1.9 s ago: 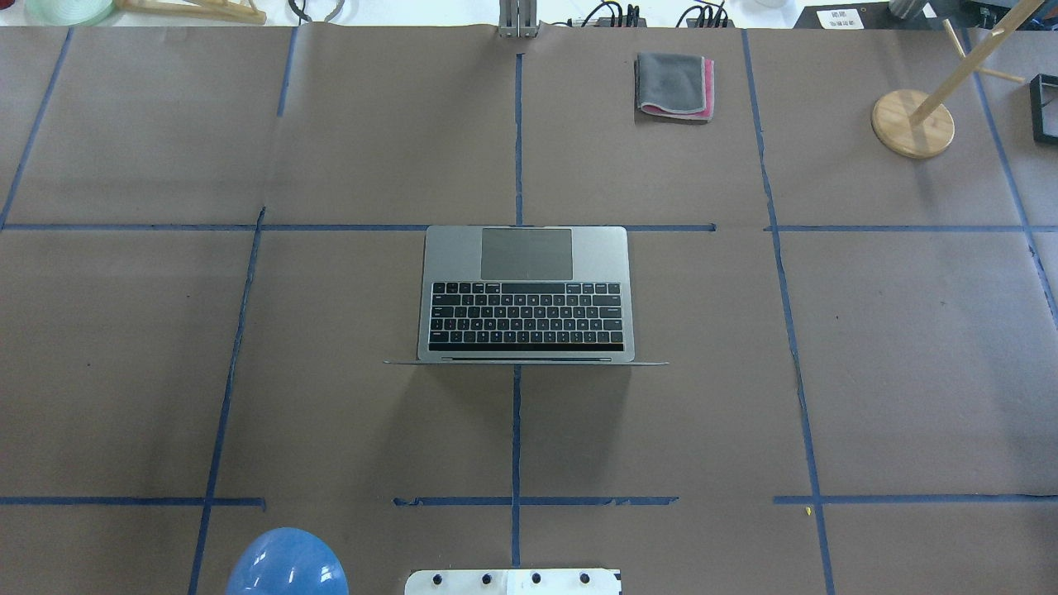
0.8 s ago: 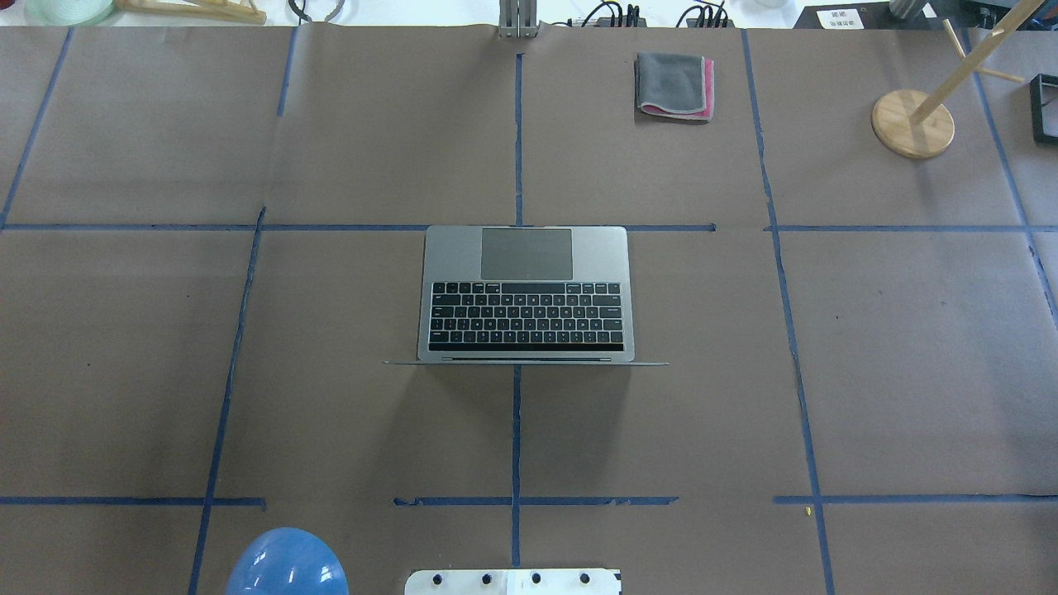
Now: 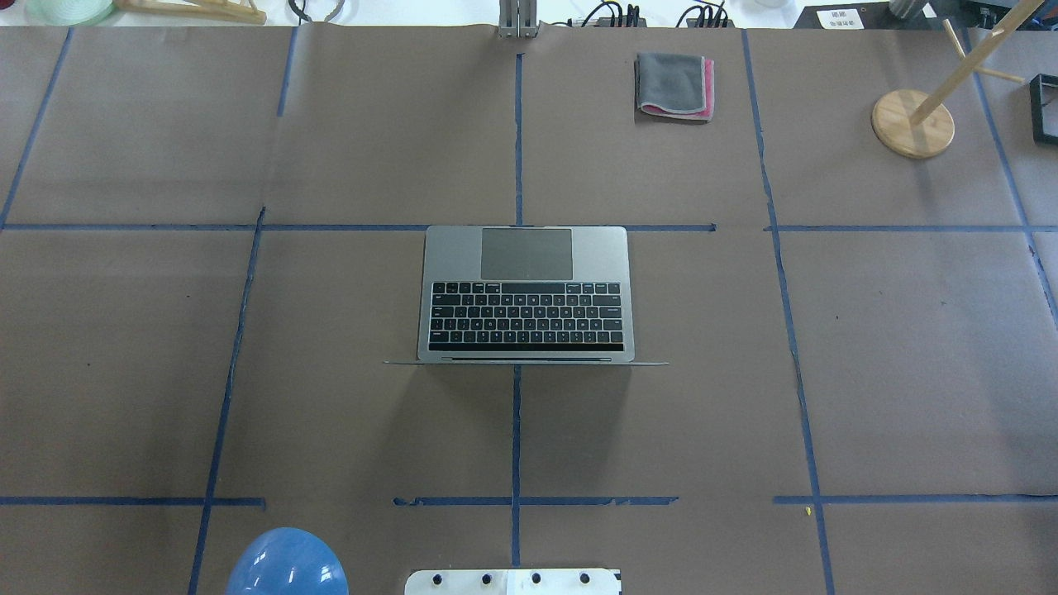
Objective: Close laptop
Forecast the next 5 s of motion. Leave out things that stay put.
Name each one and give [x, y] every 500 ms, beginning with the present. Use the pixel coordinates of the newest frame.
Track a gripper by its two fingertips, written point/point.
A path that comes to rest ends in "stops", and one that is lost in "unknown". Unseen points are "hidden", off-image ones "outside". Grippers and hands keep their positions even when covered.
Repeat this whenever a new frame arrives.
robot's left gripper: outside outside outside [27, 157]/[40, 154] [196, 241]/[197, 241] [313, 346]/[314, 346] [385, 416]/[386, 416] [433, 432]/[434, 432] [458, 444]/[459, 444] [470, 431]/[471, 431] [458, 376]/[459, 376]
robot's right gripper: outside outside outside outside [970, 267]/[972, 267] [797, 364]/[797, 364] [699, 458]/[699, 458] [638, 473]/[638, 473] [620, 460]/[620, 460] [602, 418]/[602, 418] [607, 351]/[607, 351]

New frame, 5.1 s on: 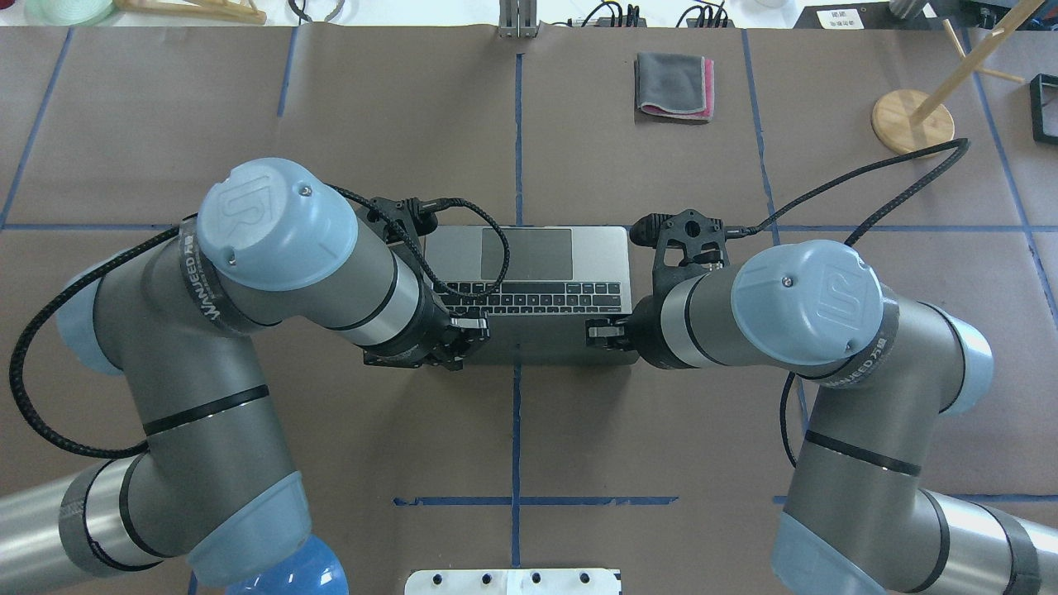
robot's left gripper: [456, 361]/[456, 360] [459, 303]/[460, 303] [461, 275]/[462, 275] [471, 258]/[471, 258] [470, 251]/[471, 251] [462, 255]/[463, 255] [461, 257]/[462, 257] [428, 233]/[466, 220] [323, 189]/[382, 165] [150, 176]/[219, 167] outside/[0, 192]
robot's right gripper: [610, 340]/[610, 340] [612, 307]/[612, 307] [587, 272]/[587, 272] [578, 250]/[578, 250] [585, 243]/[585, 243] [593, 229]/[593, 229] [593, 226]/[593, 226] [625, 208]/[659, 215] [748, 214]/[811, 225] [931, 238]/[1000, 224] outside

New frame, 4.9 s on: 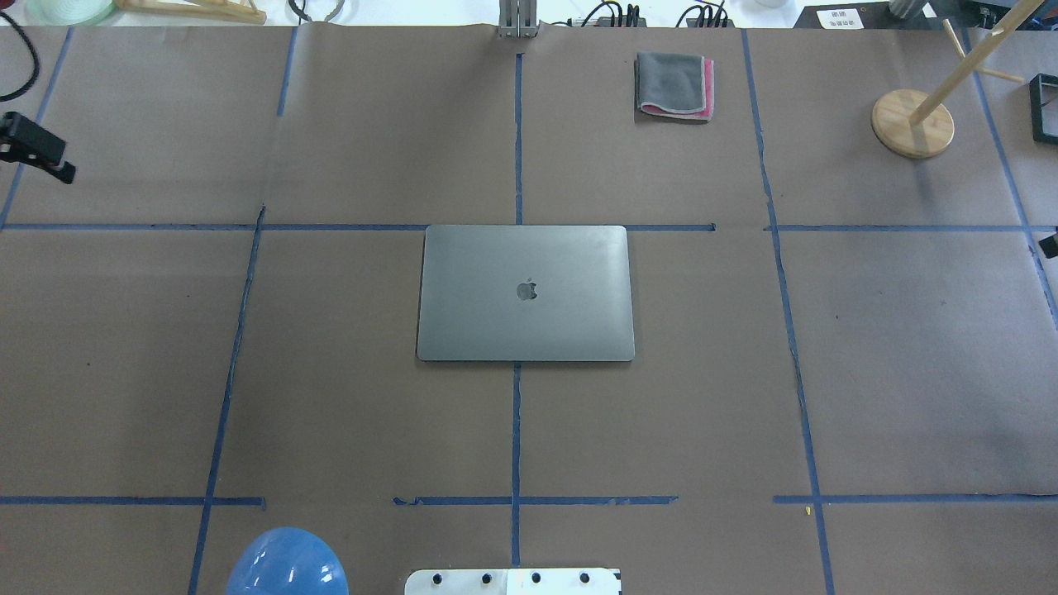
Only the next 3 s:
robot's left gripper: outside/[69, 178] outside outside stops
robot's right gripper: [1043, 251]/outside outside outside outside outside outside outside

